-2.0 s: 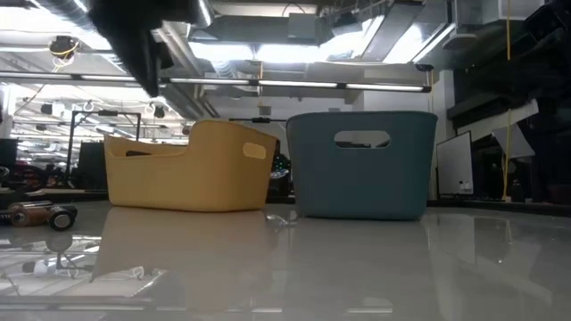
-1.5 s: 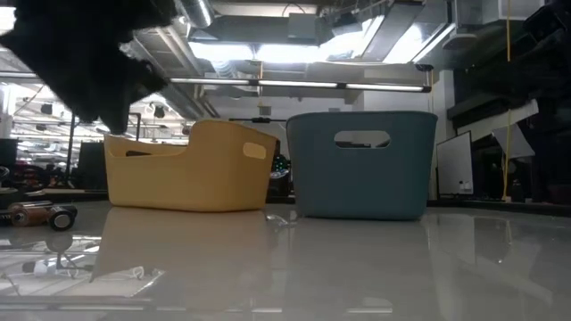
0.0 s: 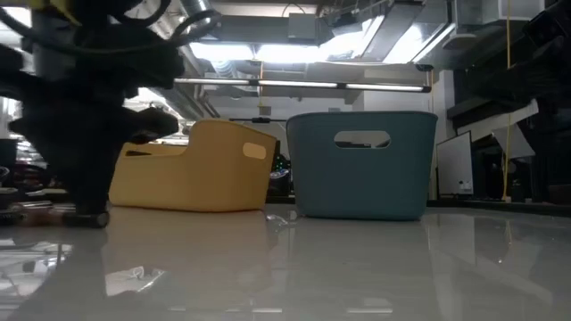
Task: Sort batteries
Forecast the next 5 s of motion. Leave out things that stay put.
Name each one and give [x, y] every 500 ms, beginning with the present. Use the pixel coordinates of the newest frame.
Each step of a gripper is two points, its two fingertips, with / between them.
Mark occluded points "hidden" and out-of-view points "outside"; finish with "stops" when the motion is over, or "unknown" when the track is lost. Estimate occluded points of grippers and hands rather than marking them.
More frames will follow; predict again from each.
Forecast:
black and copper battery: [86, 218] [112, 216] [135, 215] [142, 214] [145, 214] [143, 214] [164, 196] [262, 119] [322, 95] hidden hidden
robot's left gripper: [100, 209]/[97, 210] [147, 187]/[145, 187] [137, 204]/[117, 205] [149, 203]/[133, 207] [150, 216]/[133, 221] [142, 219]/[137, 221] [154, 207]/[149, 209] [273, 114]/[271, 113] [317, 104]/[318, 103] [283, 115]/[283, 110] [93, 145]/[97, 143]

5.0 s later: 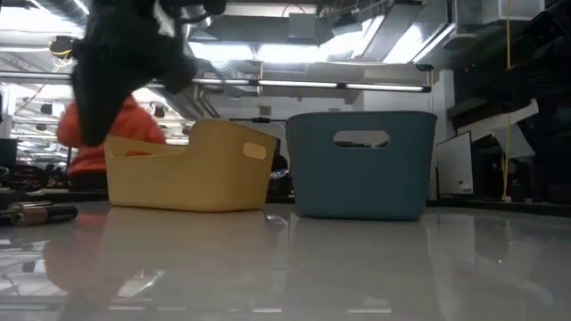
black and copper battery: [46, 215] [46, 215] [40, 215] [33, 214] [57, 198] [97, 173] hidden hidden hidden hidden hidden
robot's left gripper: [93, 145]/[97, 143] [65, 185]/[72, 183] [57, 211]/[67, 211] [57, 219]/[64, 218] [56, 218]/[59, 218] [113, 188]/[115, 185] [253, 106]/[256, 100] [342, 45]/[345, 39] [320, 60]/[322, 43] [61, 137]/[58, 131] outside/[5, 200]

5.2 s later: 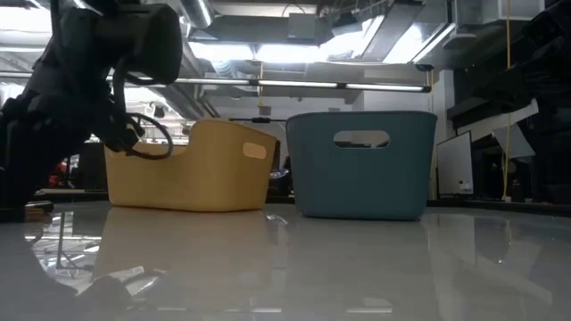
black and copper battery: [31, 208] [47, 208] [48, 208] [48, 208] [48, 208] [48, 208] [48, 208] [48, 208] [52, 207] [127, 136] [247, 18]
robot's left gripper: [6, 204]/[11, 207] [35, 206]/[42, 210] [15, 203]/[22, 206] [38, 186]/[47, 186] [73, 166]/[83, 164] [63, 167]/[83, 167] [50, 191]/[72, 192] [41, 216]/[64, 216] [44, 216]/[50, 216] [80, 186]/[86, 183] [251, 31]/[252, 23]

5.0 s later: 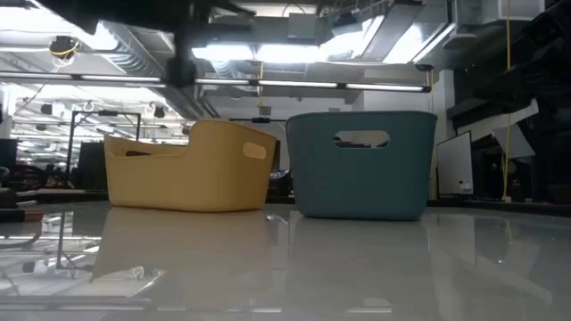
black and copper battery: [247, 18] [272, 61] [302, 82] [310, 91] [310, 91] hidden hidden hidden hidden hidden hidden
robot's left gripper: [251, 31]/[252, 23] [275, 62]/[277, 56] [308, 81]/[310, 77] [315, 90]/[317, 87] [315, 91]/[317, 88] [312, 98]/[315, 93] [309, 79]/[314, 66] [130, 110]/[122, 78] [56, 155]/[51, 146] [43, 185]/[38, 184] outside

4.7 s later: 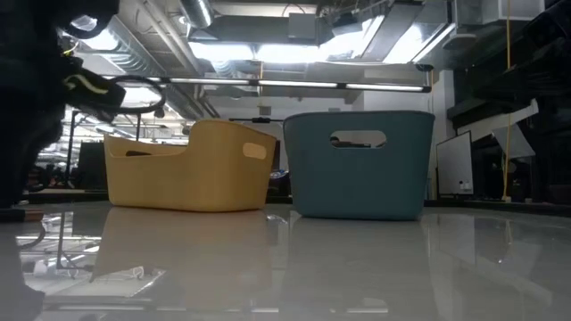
black and copper battery: hidden hidden hidden hidden hidden hidden [195, 108] [311, 75] hidden hidden hidden
black and copper battery: [13, 215] [13, 215] [13, 215] [13, 215] [20, 216] [49, 220] [75, 222] [91, 224] stops
teal plastic bin: [359, 165] [359, 165] [359, 165] [359, 165] [359, 165] [359, 165] [359, 165] [359, 165] [358, 162] [353, 146] [399, 131]
yellow plastic bin: [190, 169] [190, 169] [190, 169] [190, 169] [190, 169] [190, 169] [190, 169] [190, 169] [185, 168] [161, 166] [149, 164]
robot's left gripper: [14, 200]/[2, 202] outside outside outside outside outside [207, 107]/[207, 104] [314, 88]/[316, 87] [313, 103]/[321, 97] [257, 132]/[260, 110] [288, 72]/[291, 48]

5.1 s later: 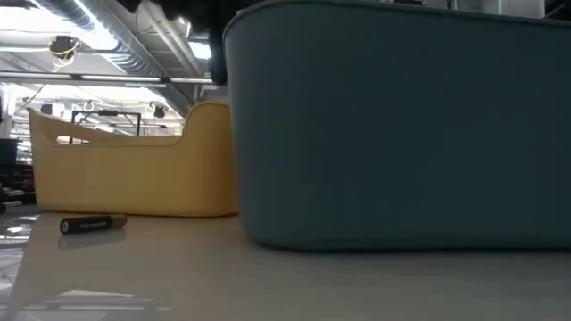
black and copper battery: [93, 224] [93, 224] [93, 224] [93, 224] [93, 224] [88, 222] [87, 222] [84, 213] [71, 181] hidden hidden
robot's left gripper: [287, 53]/[289, 28] outside [68, 121]/[75, 94] [57, 202]/[64, 189] [94, 216]/[104, 209] [85, 228]/[95, 225] [85, 228]/[88, 227] [82, 227]/[82, 227] [66, 161]/[66, 159] outside outside

